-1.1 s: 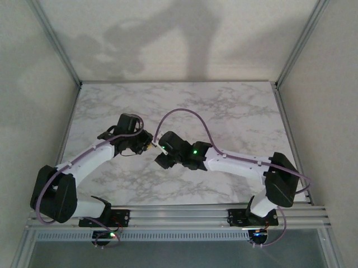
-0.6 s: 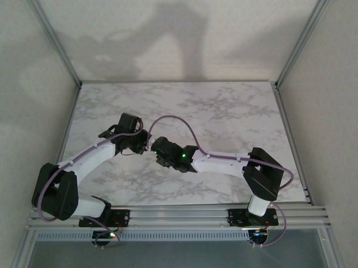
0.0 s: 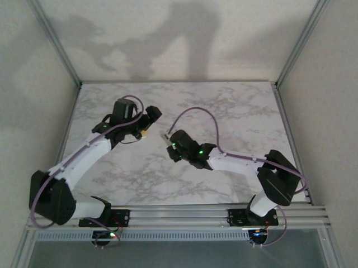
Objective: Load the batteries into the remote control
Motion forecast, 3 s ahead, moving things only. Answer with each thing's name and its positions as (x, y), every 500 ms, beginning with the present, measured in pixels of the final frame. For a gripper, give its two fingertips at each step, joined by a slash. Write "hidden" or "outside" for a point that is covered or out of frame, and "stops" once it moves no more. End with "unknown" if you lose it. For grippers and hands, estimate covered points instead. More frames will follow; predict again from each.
white remote control with dark screen: (168, 141) (168, 135) stops
robot's left gripper: (147, 128)/(160, 115) (135, 117)/(151, 113) (121, 123)/(139, 120) (95, 141)/(115, 134) (95, 136)/(114, 131) (95, 131)/(114, 126) (95, 130)/(114, 126)
robot's right gripper: (170, 148)/(173, 146) (166, 136)/(169, 136) (170, 135)/(178, 137) (220, 114)/(240, 119) (235, 122)/(255, 124) (233, 131)/(252, 132) (235, 131)/(253, 133)

